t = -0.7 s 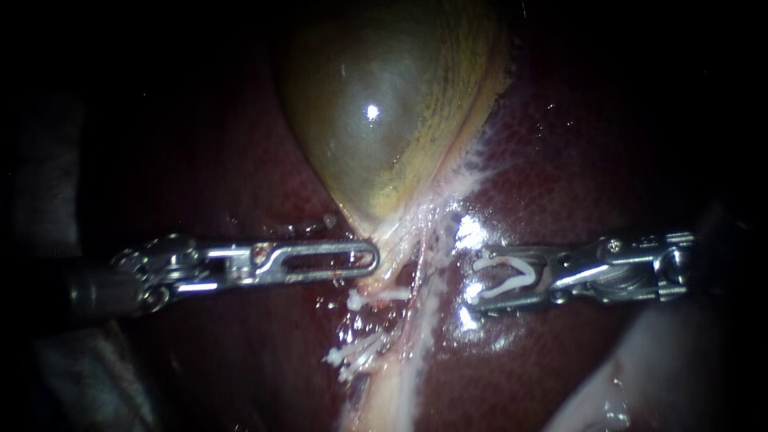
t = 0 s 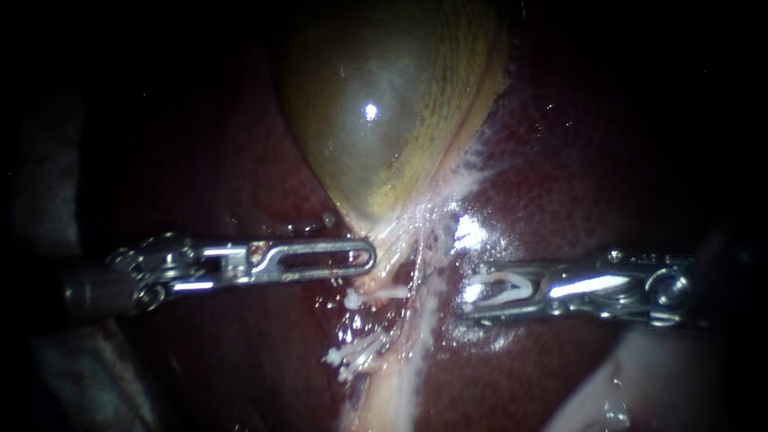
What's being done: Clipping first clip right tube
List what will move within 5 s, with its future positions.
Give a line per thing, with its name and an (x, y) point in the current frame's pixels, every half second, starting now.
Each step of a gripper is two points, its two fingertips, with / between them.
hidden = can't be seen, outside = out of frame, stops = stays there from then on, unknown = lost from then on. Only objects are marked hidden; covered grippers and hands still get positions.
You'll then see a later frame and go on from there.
white surgical clip: (502, 289) (470, 307) (439, 325) (416, 311) (420, 308) (426, 306) (419, 306) (398, 316) (394, 327) (392, 331) (392, 335)
left gripper: (374, 254)/(372, 259) (361, 250)/(358, 256) (347, 246)/(344, 252) (343, 250)/(341, 256) stops
right gripper: (466, 277)/(463, 317) (442, 298)/(432, 332) (418, 318)/(401, 347) (391, 304)/(372, 331) (396, 301)/(377, 329) (401, 299)/(384, 326) (394, 300)/(377, 326) (372, 310)/(355, 335) (367, 320)/(352, 346) (365, 328)/(354, 349) (362, 335)/(358, 349)

